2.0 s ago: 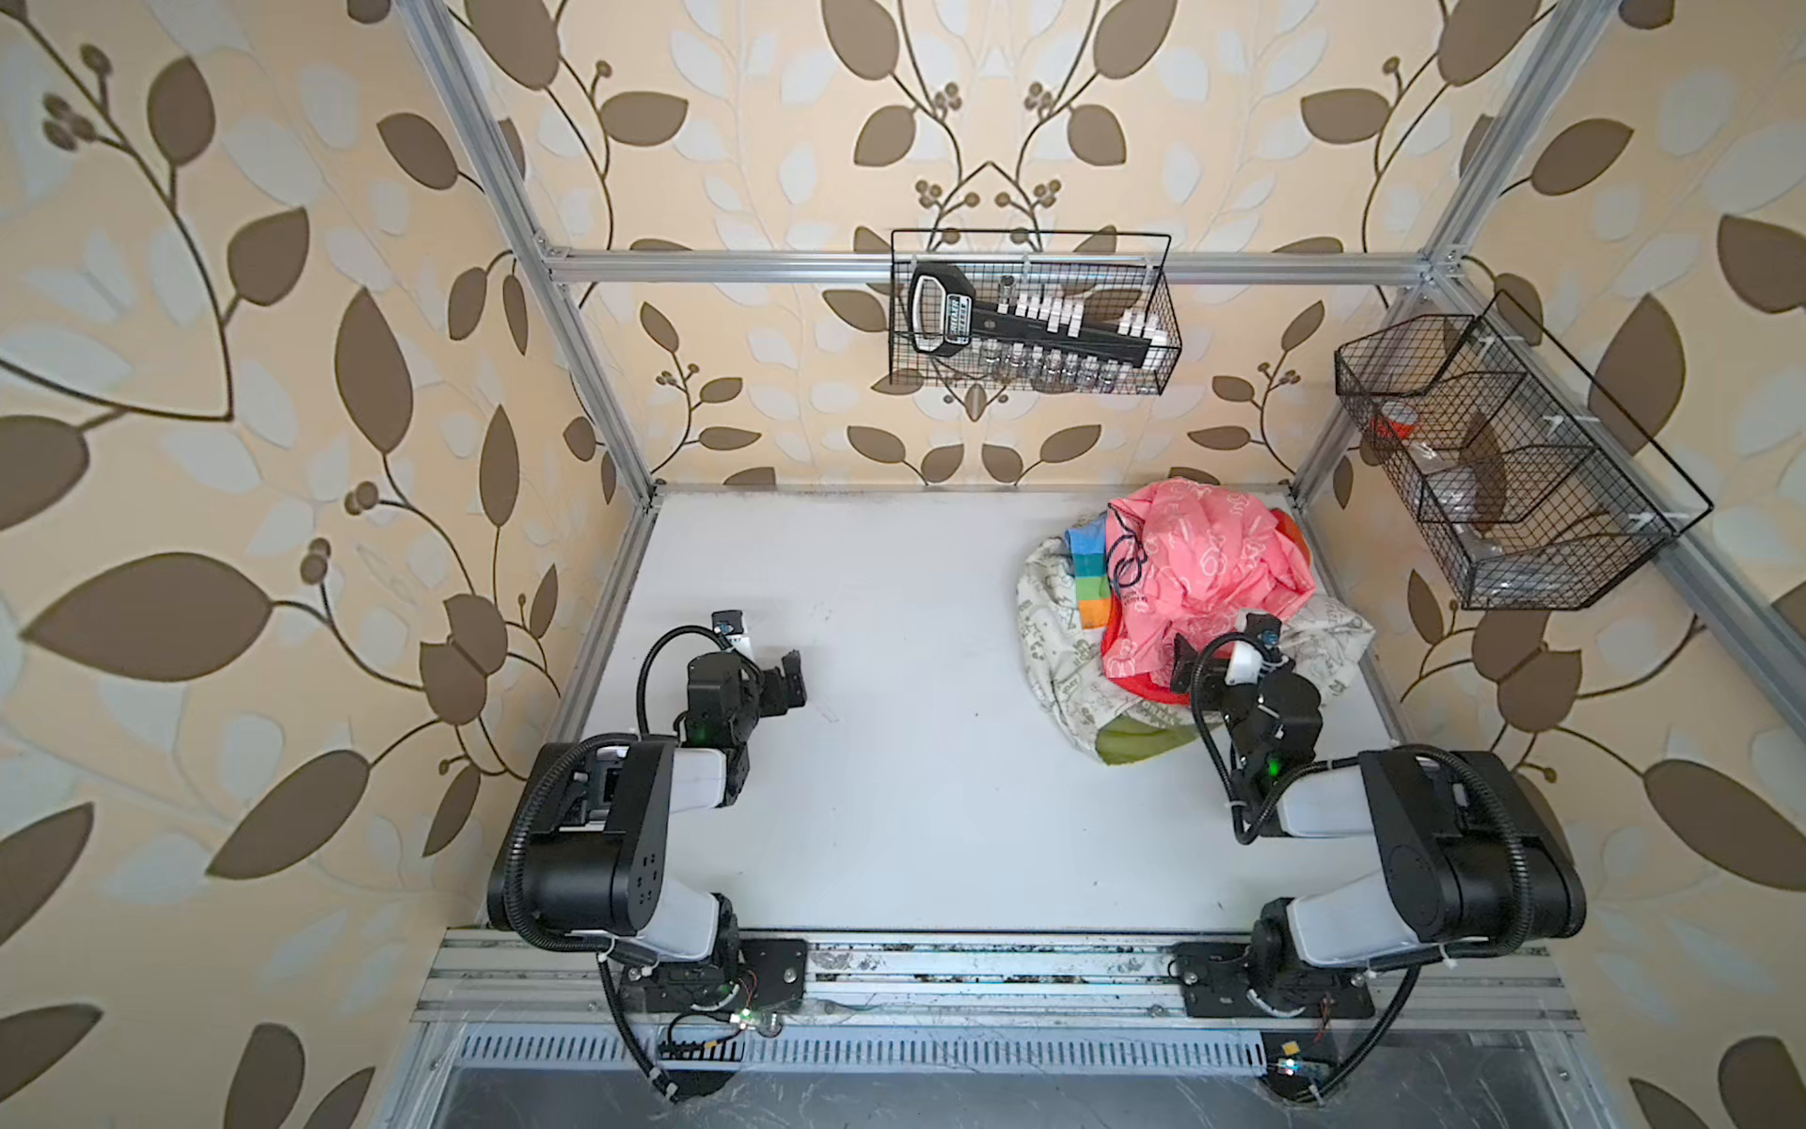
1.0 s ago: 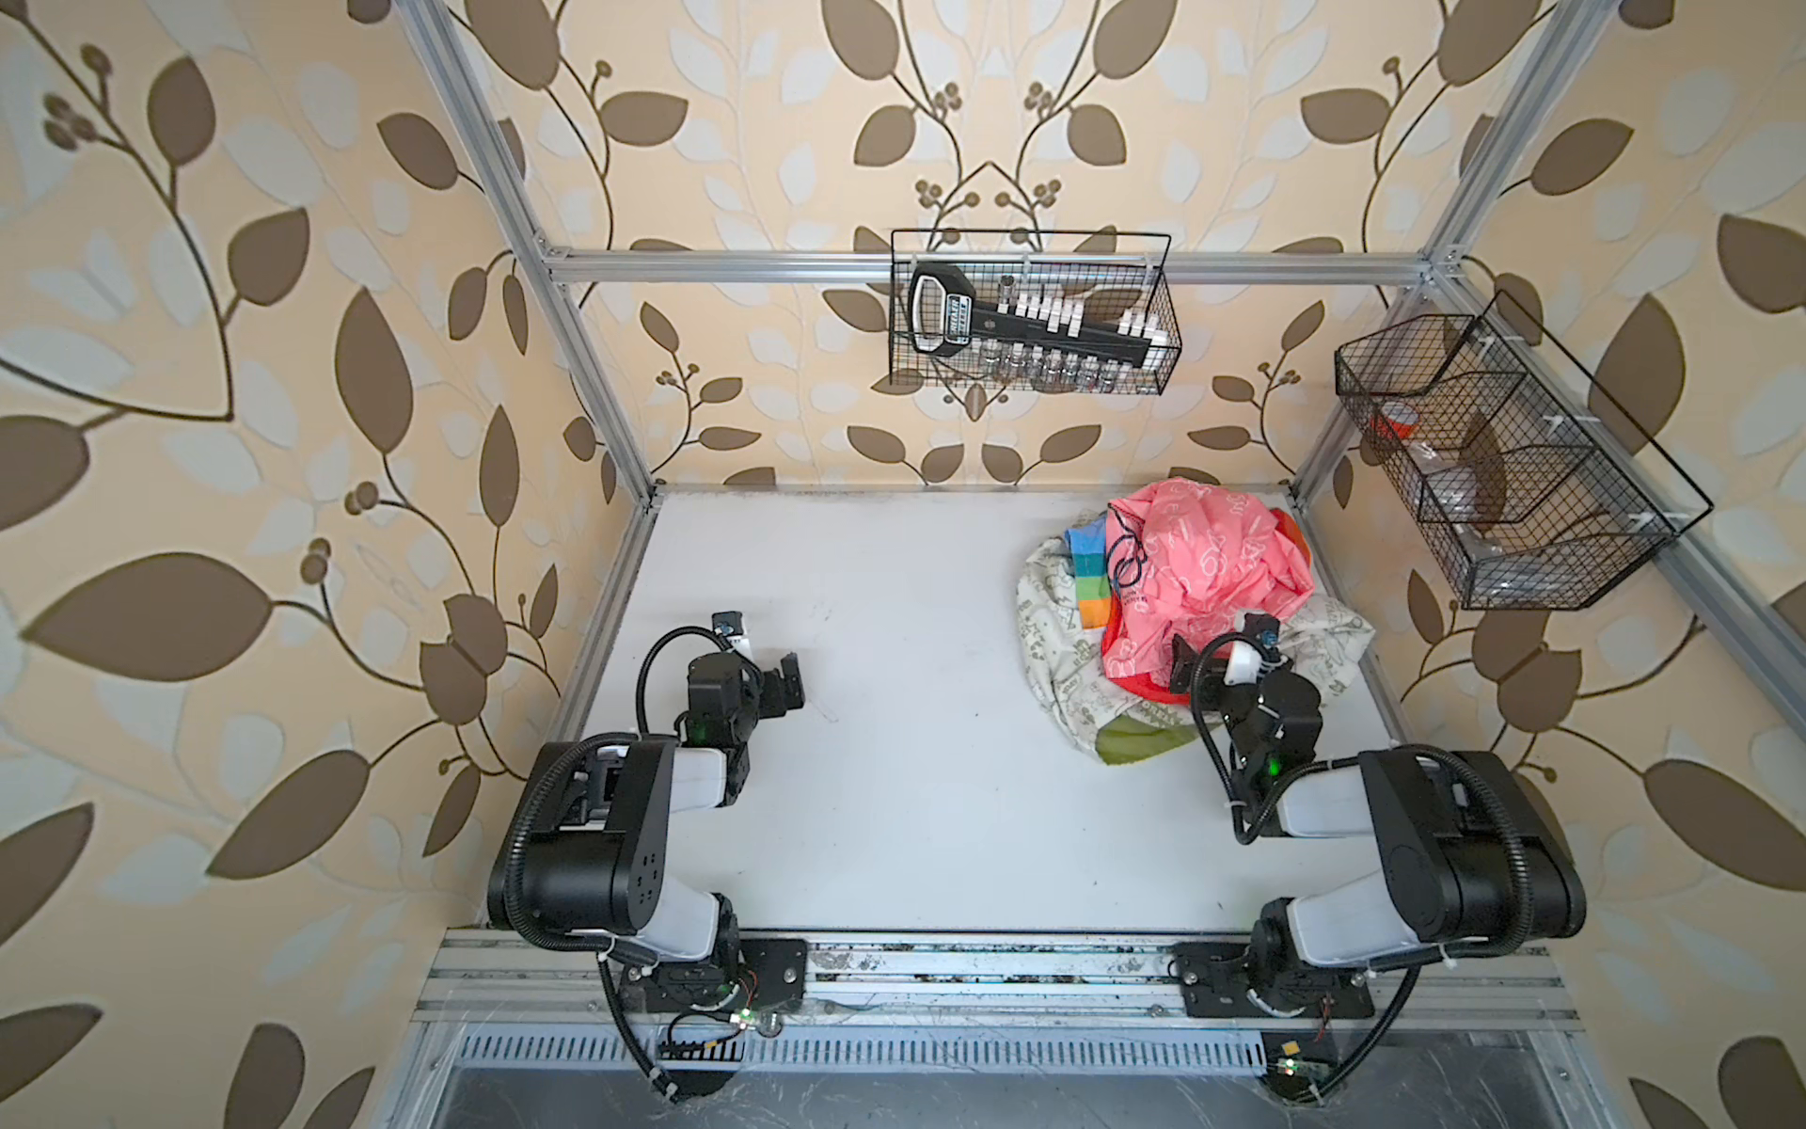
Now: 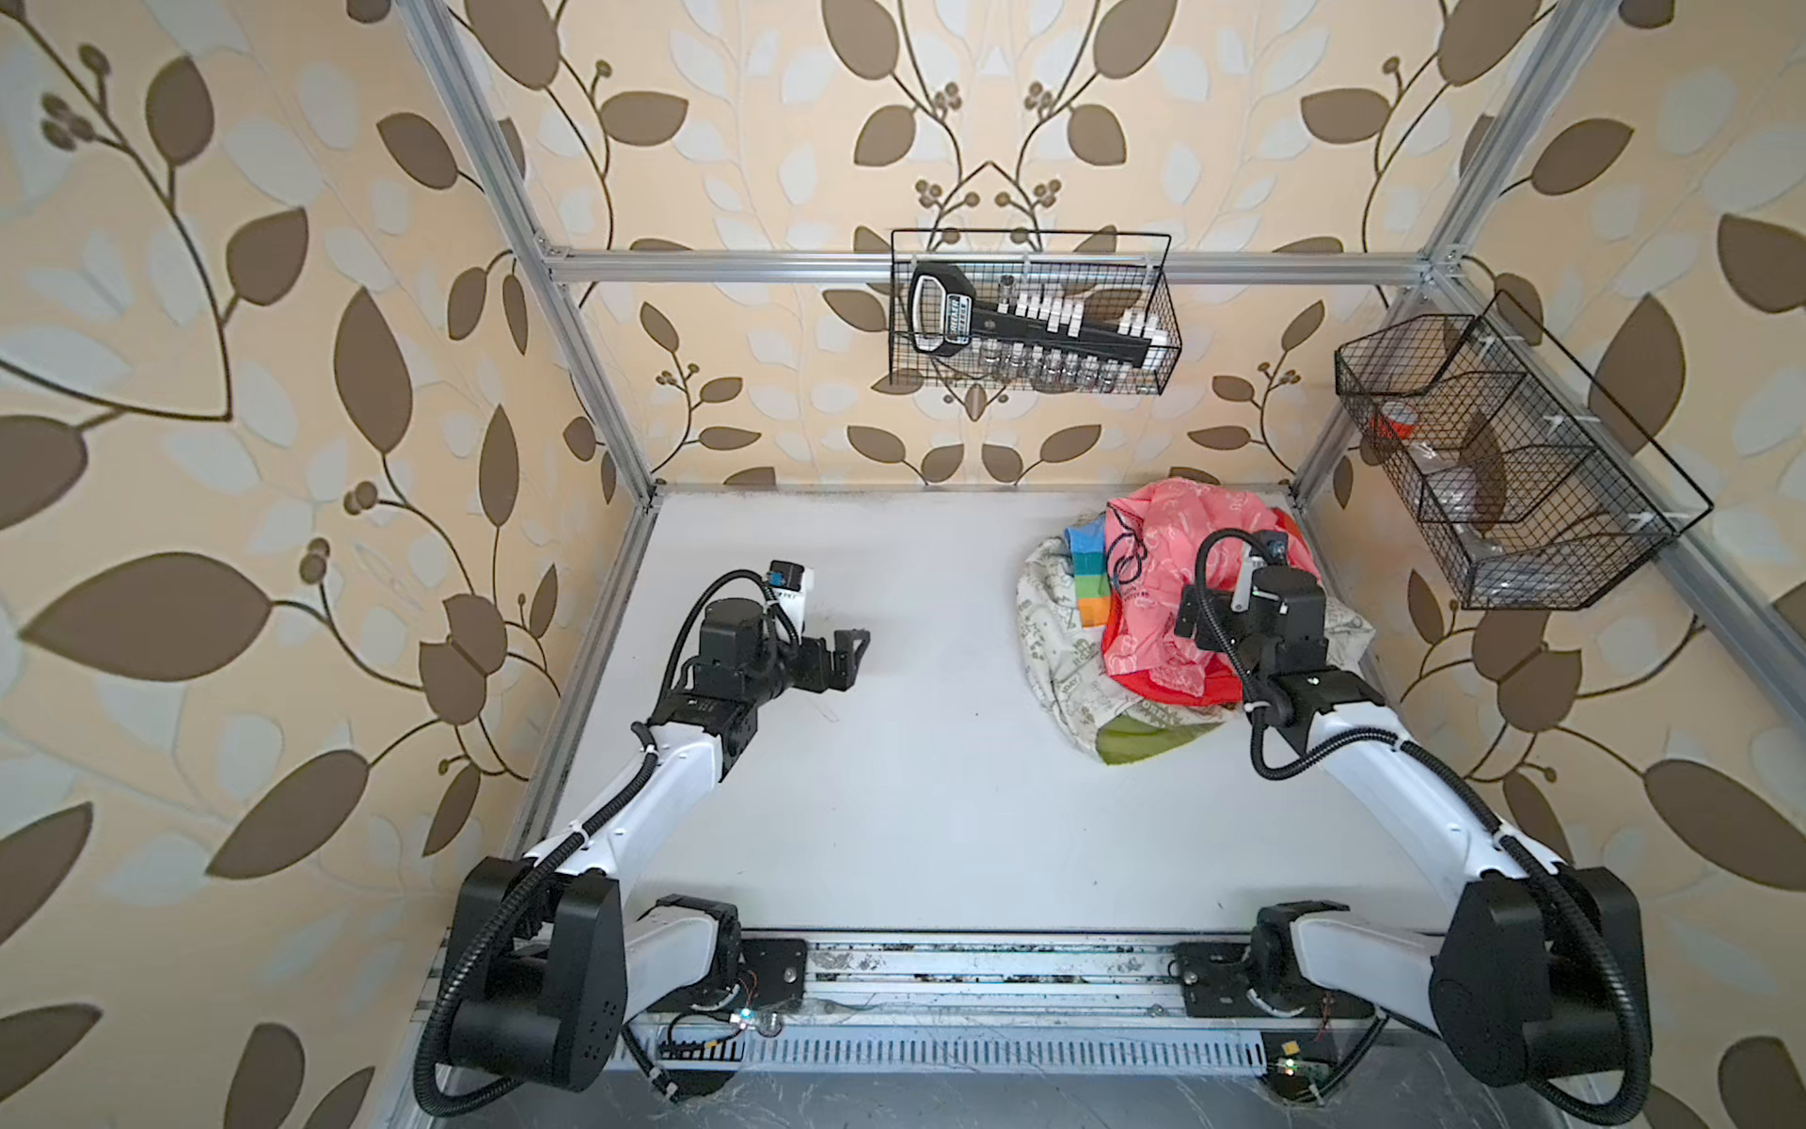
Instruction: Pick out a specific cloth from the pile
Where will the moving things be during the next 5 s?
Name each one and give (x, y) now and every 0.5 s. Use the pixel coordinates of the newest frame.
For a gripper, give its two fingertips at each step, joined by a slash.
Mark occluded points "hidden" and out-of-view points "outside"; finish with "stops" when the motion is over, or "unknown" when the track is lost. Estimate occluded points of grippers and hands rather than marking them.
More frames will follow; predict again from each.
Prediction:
white and green printed cloth: (1163, 649) (1163, 649) (1163, 649) (1165, 649) (1170, 647) (1168, 642) (1138, 648) (1107, 635) (1112, 590) (1108, 543) (1123, 511)
pink cloth: (1205, 576) (1208, 573) (1208, 570) (1208, 567) (1210, 567) (1214, 571) (1219, 589) (1217, 622) (1220, 629) (1196, 617) (1213, 618)
red and blue multicoloured cloth: (1151, 607) (1151, 607) (1151, 607) (1151, 610) (1154, 610) (1161, 616) (1168, 637) (1165, 658) (1161, 659) (1135, 641) (1140, 635)
robot's left gripper: (806, 626)/(868, 638) (899, 668)/(925, 699) stops
robot's right gripper: (1185, 592)/(1260, 603) (1069, 635)/(1140, 617) (1017, 678)/(1077, 652) (1021, 674)/(1081, 651) (1057, 658)/(1066, 656) (1066, 615)/(1069, 614) (1077, 565)/(1080, 564) (1104, 492)/(1108, 490) (1122, 413)/(1126, 411) (1151, 334)/(1156, 332) (1178, 301)/(1183, 299)

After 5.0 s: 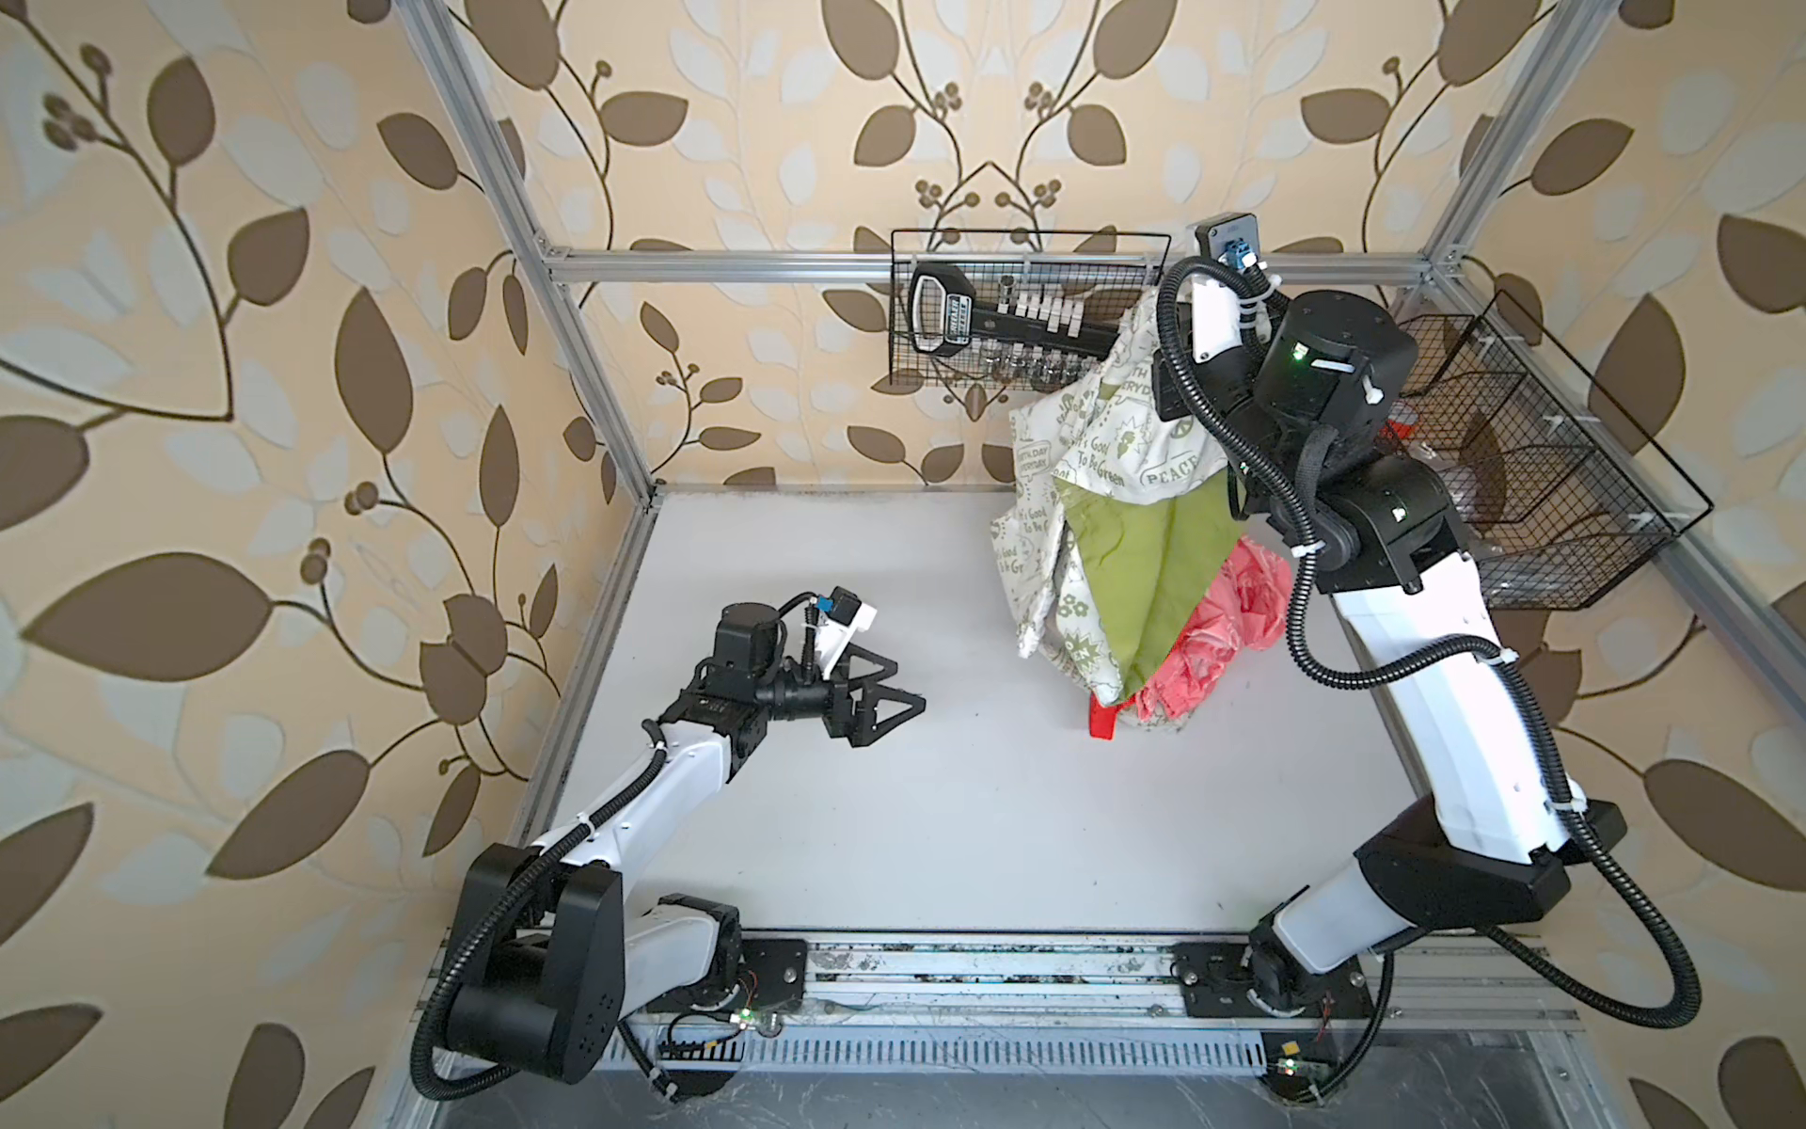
white and green printed cloth: (1123, 511) (1113, 481) (1092, 469) (962, 514) (914, 607) (909, 658) (906, 663) (903, 668) (906, 670) (905, 603) (851, 500)
red and blue multicoloured cloth: (1140, 635) (1142, 670) (1129, 680) (1109, 686) (1086, 680) stops
robot's left gripper: (897, 668)/(923, 704) (897, 667)/(923, 703) (891, 658)/(920, 696) (881, 635)/(918, 683) (866, 633)/(911, 683) stops
robot's right gripper: (1177, 301)/(1183, 299) (1194, 261)/(1200, 259) (1177, 224)/(1182, 222) (987, 274)/(989, 272) (928, 476)/(931, 475) (886, 653)/(891, 650) (871, 704)/(919, 660) (862, 717)/(905, 674) (876, 696)/(882, 691) (904, 580)/(911, 575) (897, 471)/(905, 466)

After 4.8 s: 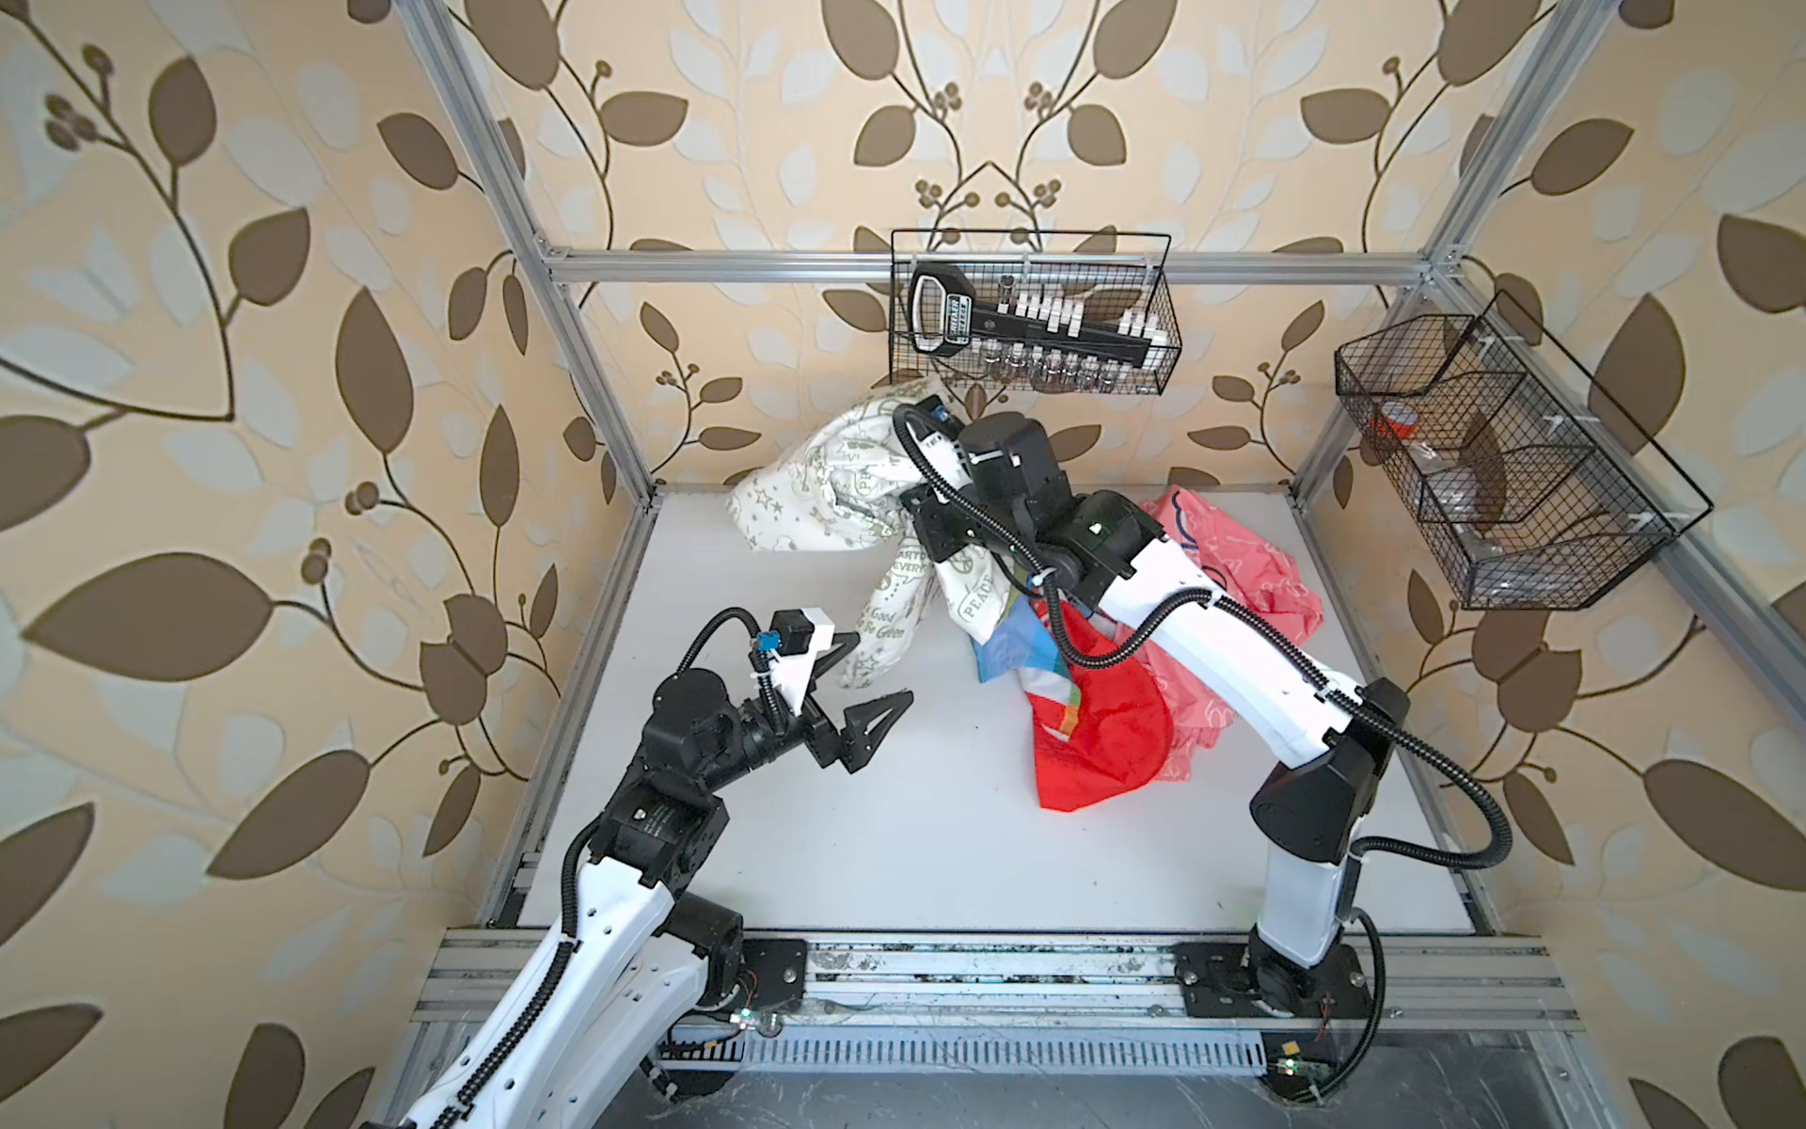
white and green printed cloth: (878, 508) (810, 488) (780, 599) (768, 640) stops
robot's left gripper: (859, 639)/(910, 695) (863, 651)/(915, 713) (860, 654)/(914, 720) (860, 653)/(914, 719) (858, 651)/(913, 716) (858, 651)/(913, 716) (857, 657)/(913, 724) (834, 633)/(904, 670) (741, 650)/(806, 639) (703, 651)/(764, 628) (703, 668)/(767, 650)
robot's right gripper: (907, 499)/(915, 494) (847, 468)/(854, 463) (792, 599)/(796, 597) (767, 660)/(771, 658) (769, 645)/(791, 635) (768, 654)/(805, 629) (851, 647)/(896, 615) (1066, 592)/(1128, 572) (1134, 606)/(1200, 598) (1161, 622)/(1229, 621) (1163, 639)/(1229, 639)

